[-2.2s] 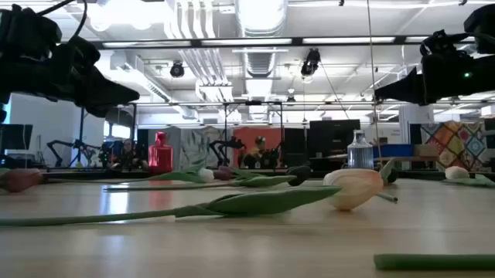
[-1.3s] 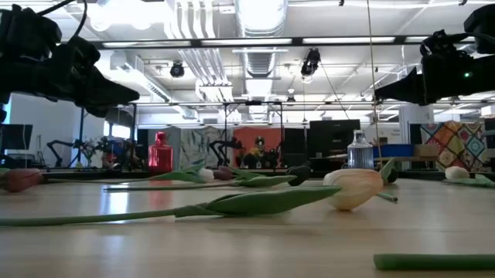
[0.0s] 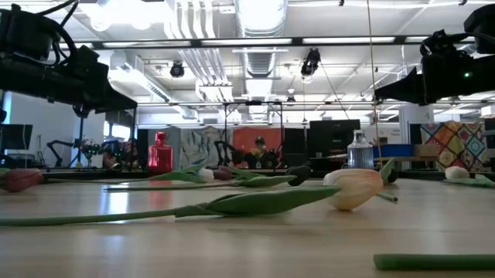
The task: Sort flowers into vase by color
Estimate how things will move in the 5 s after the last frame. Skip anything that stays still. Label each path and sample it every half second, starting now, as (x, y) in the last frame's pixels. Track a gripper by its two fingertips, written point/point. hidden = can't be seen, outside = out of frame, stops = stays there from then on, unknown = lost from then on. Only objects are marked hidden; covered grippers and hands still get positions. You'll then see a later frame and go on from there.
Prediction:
black tulip: (226, 183) (226, 183) (226, 183) (226, 183) (226, 183) (226, 183) (228, 183) (227, 167) (219, 125) (211, 84) (196, 58)
robot's left gripper: (136, 106)/(136, 106) (138, 77)/(138, 77) (157, 49)/(157, 49) (195, 58)/(195, 58) (215, 111)/(215, 111) (250, 144)/(250, 142) (257, 175)/(258, 175) (258, 187)/(258, 187) (269, 157)/(269, 157) (247, 65)/(247, 65) (198, 36)/(198, 36)

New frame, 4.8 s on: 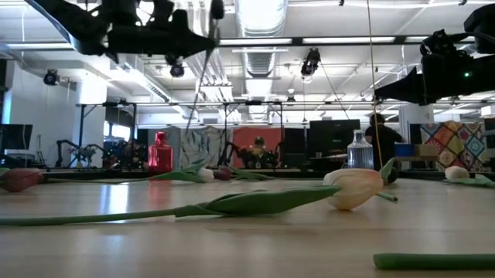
black tulip: (206, 59) (180, 56) (173, 58) (167, 62) (165, 73) (164, 86) (165, 100) (168, 108) stops
robot's left gripper: (212, 43)/(212, 43) (185, 40)/(185, 40) (179, 44)/(179, 44) (170, 44)/(170, 44) (171, 55)/(171, 55) (168, 72)/(168, 72) (171, 90)/(171, 90) (168, 93)/(172, 92) (158, 84)/(163, 84) (163, 76)/(163, 75) (156, 52)/(156, 52)
robot's right gripper: (377, 97)/(377, 97) (377, 97)/(377, 97) (377, 97)/(377, 97) (377, 97)/(377, 97) (377, 97)/(377, 97) (377, 97)/(377, 97) (377, 97)/(377, 97) (377, 97)/(377, 97) (377, 97)/(377, 97) (377, 96)/(377, 96) (376, 66)/(376, 66)

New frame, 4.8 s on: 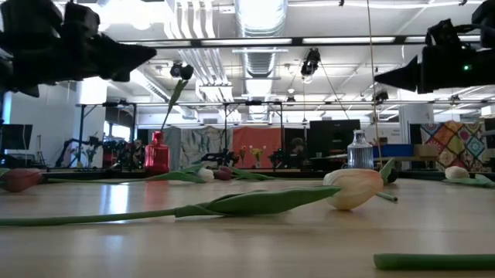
cream white tulip: (480, 181) (480, 181) (480, 181) (480, 181) (480, 181) (480, 181) (480, 181) (439, 144) (388, 97) (358, 63) (358, 57)
robot's left gripper: (155, 51)/(155, 51) (159, 53)/(159, 53) (161, 51)/(161, 51) (162, 53)/(162, 53) (162, 53)/(162, 53) (165, 61)/(165, 61) (166, 63)/(166, 63) (166, 59)/(166, 59) (167, 61)/(167, 61) stops
robot's right gripper: (375, 81)/(375, 81) (373, 78)/(373, 78) (398, 123)/(398, 123) (427, 144)/(429, 144) (457, 163)/(464, 161) (461, 172)/(470, 170) (462, 179)/(467, 178) (423, 153)/(424, 153) (358, 76)/(358, 76) (349, 26)/(350, 26) (356, 25)/(356, 25)

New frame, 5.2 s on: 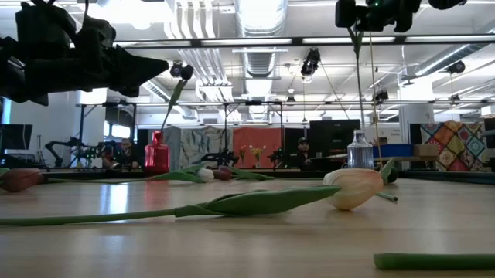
cream white tulip: (357, 57) (353, 63) (356, 78) (359, 92) (359, 100) (355, 105) (352, 109) stops
robot's left gripper: (168, 65)/(168, 65) (168, 68)/(168, 68) (169, 68)/(169, 68) (168, 68)/(168, 68) (168, 68)/(168, 68) (169, 69)/(169, 69) (169, 71)/(169, 71) (169, 74)/(169, 74) (173, 92)/(173, 92) (173, 112)/(173, 112) (211, 105)/(211, 105)
robot's right gripper: (356, 26)/(357, 26) (353, 30)/(353, 30) (354, 44)/(354, 44) (358, 65)/(359, 65) (358, 68)/(360, 68) (351, 73)/(360, 72) (347, 71)/(357, 70) (355, 69)/(361, 68) (357, 107)/(357, 107) (357, 125)/(357, 125) (337, 113)/(337, 113)

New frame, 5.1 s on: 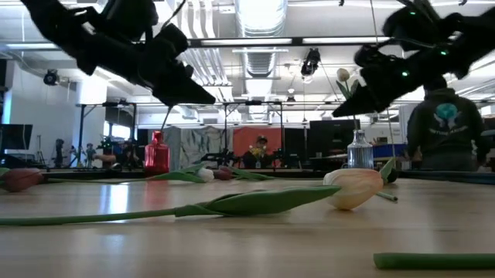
burgundy tulip: (259, 176) (259, 176) (259, 176) (260, 176) (257, 163) (249, 129) (241, 69) (241, 39) (240, 36) (239, 37) (231, 44)
robot's left gripper: (214, 101)/(214, 101) (191, 69)/(191, 69) (187, 73)/(187, 73) (187, 73)/(187, 73) (187, 73)/(187, 73) (187, 66)/(187, 66) (190, 48)/(190, 48) (225, 31)/(225, 26) (240, 23)/(240, 18) (241, 19)/(241, 19) (239, 41)/(239, 41)
robot's right gripper: (328, 112)/(328, 112) (277, 119)/(277, 119) (266, 149)/(266, 149) (267, 171)/(270, 169) (269, 174)/(269, 174) (246, 124)/(246, 124) (237, 52)/(238, 52) (240, 9)/(240, 9) (239, 6)/(239, 6) (239, 6)/(239, 7) (247, 33)/(251, 37)

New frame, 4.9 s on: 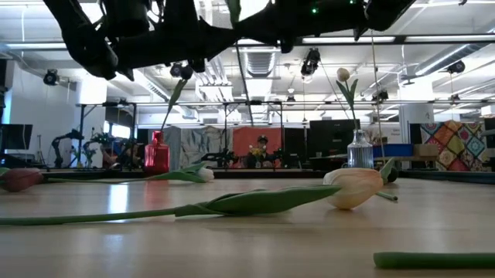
burgundy tulip: (237, 45) (205, 40) (165, 41) (159, 52) (159, 64) (161, 71) (158, 63) (161, 77) (163, 91) (162, 108) (161, 115)
robot's left gripper: (241, 36)/(241, 36) (209, 30)/(209, 30) (169, 32)/(169, 32) (162, 56)/(162, 56) (164, 66)/(164, 66) (166, 71)/(166, 71) (161, 64)/(161, 64) (167, 77)/(167, 77) (169, 87)/(170, 87) (167, 92)/(170, 92) (163, 92)/(168, 92)
robot's right gripper: (242, 28)/(245, 33) (268, 52)/(268, 52) (279, 72)/(279, 72) stops

